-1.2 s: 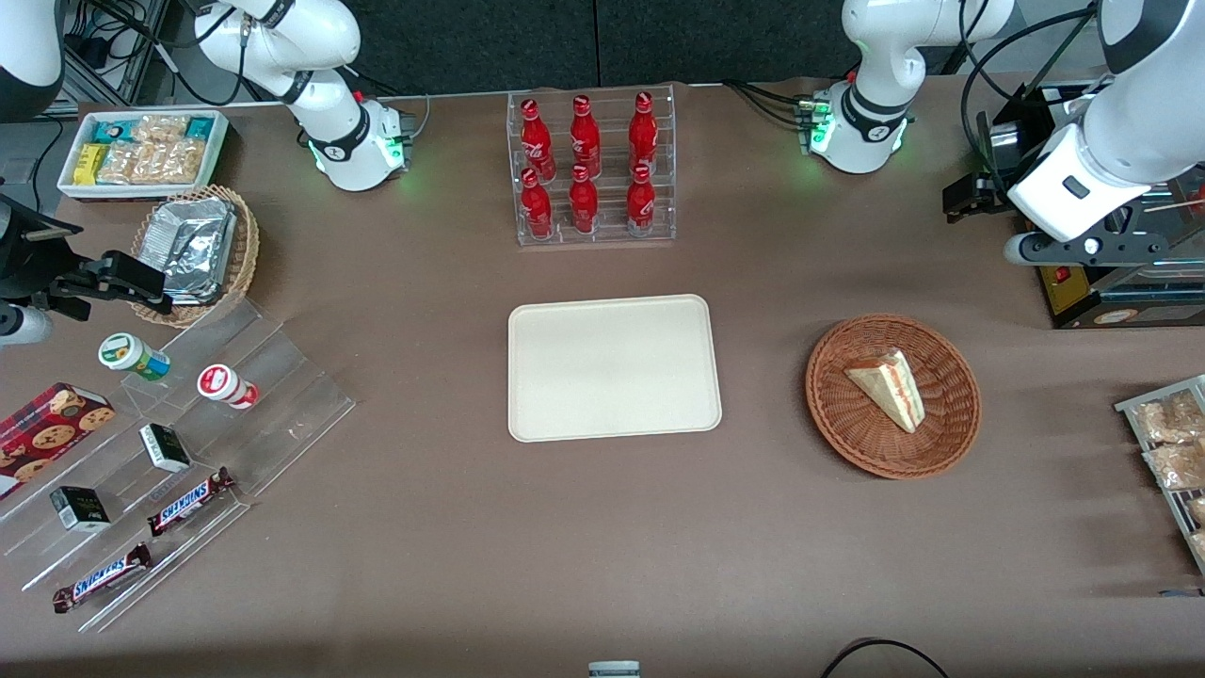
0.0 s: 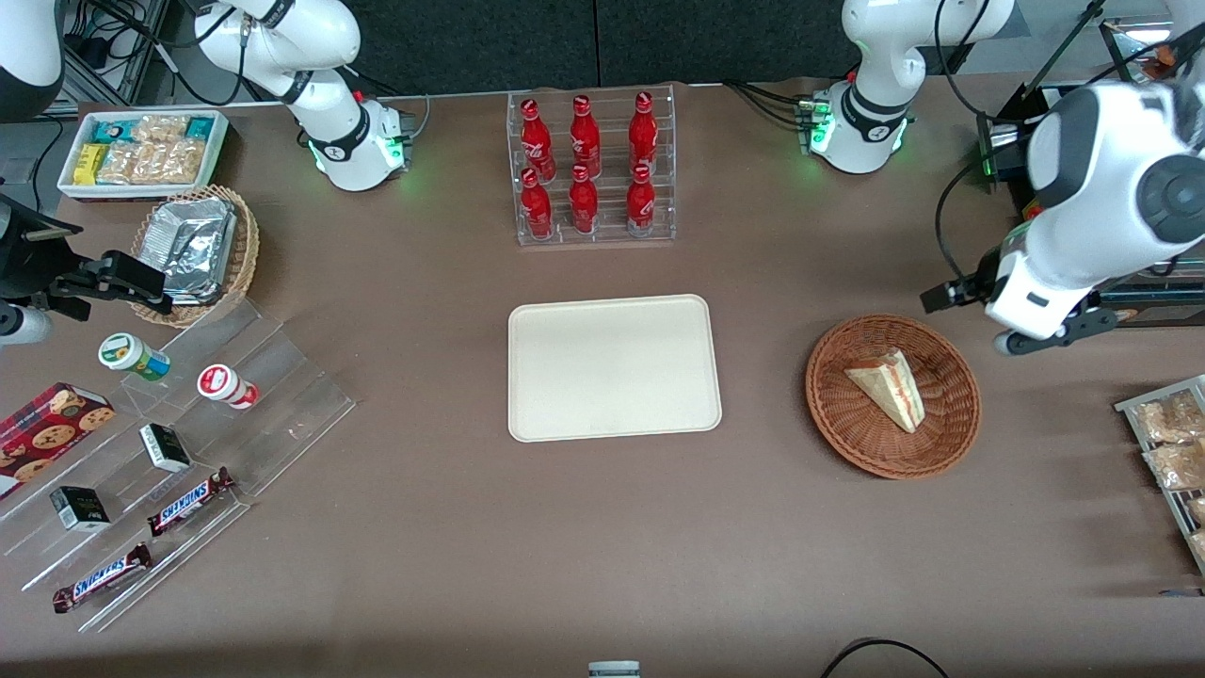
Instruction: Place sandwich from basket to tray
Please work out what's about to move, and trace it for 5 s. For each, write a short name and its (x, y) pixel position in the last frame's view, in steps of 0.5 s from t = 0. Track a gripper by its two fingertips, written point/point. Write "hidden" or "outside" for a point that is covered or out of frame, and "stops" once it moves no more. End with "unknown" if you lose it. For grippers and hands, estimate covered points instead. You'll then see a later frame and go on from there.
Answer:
wrapped triangular sandwich: (891, 386) (891, 386) (891, 386) (891, 386) (891, 386) (907, 375) (832, 366) (738, 367) (642, 369) (629, 364) (621, 359)
gripper: (931, 306)/(991, 289) (905, 359)/(952, 331) (885, 386)/(926, 354) (879, 396)/(916, 362) (871, 384)/(900, 354) (895, 364)/(908, 351) (822, 354)/(831, 348) (706, 341)/(715, 337) (632, 340)/(641, 338) (625, 337)/(634, 337) (618, 334)/(626, 333)

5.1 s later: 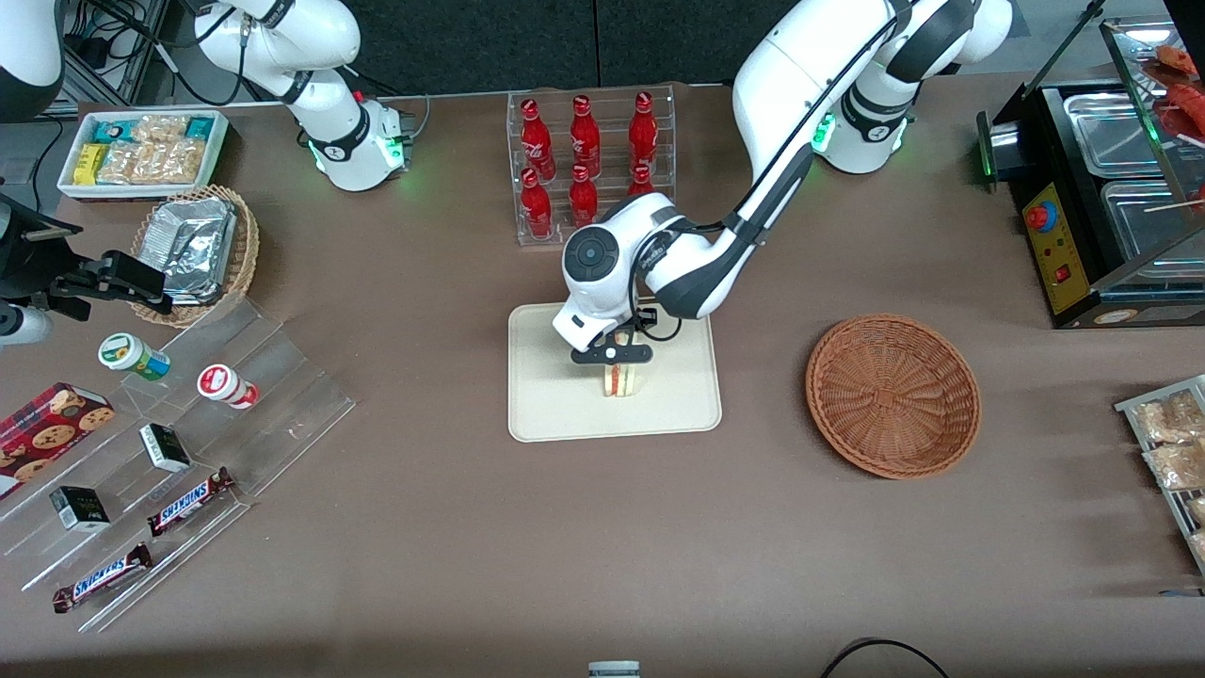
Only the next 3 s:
gripper: (618, 334)/(627, 333) (604, 335)/(645, 333) (598, 338)/(647, 335) (614, 347)/(669, 338) (691, 376)/(748, 356) (787, 388)/(846, 362) (921, 298)/(991, 291)

